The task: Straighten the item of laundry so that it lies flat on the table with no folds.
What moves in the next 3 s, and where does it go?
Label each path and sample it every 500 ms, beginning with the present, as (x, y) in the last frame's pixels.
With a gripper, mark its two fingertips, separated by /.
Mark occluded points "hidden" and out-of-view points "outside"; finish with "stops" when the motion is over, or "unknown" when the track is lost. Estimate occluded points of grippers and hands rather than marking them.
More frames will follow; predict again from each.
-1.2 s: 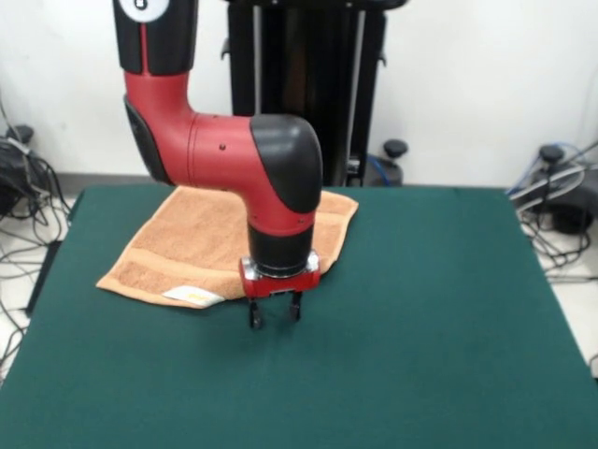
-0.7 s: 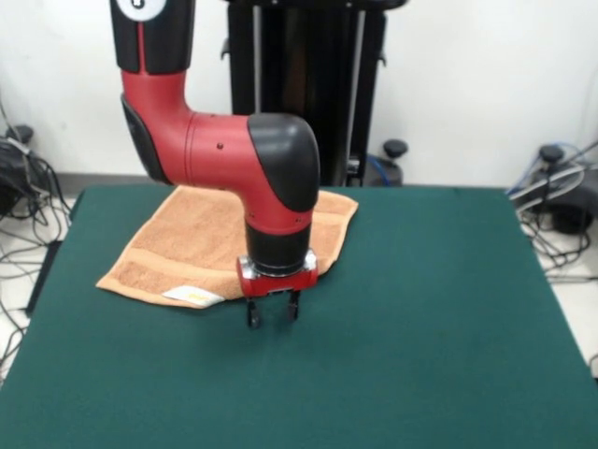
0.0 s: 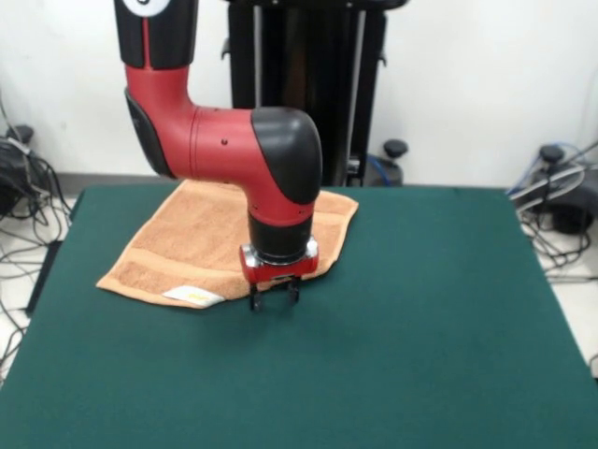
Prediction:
orange towel: (227, 240) (227, 240) (227, 240) (225, 228) (223, 208) stops
gripper: (289, 302)/(263, 308) (290, 293)/(264, 300) (290, 292)/(264, 299) (283, 253)/(259, 260) (282, 181)/(259, 188) (259, 119)/(236, 125) (237, 98)/(213, 103)

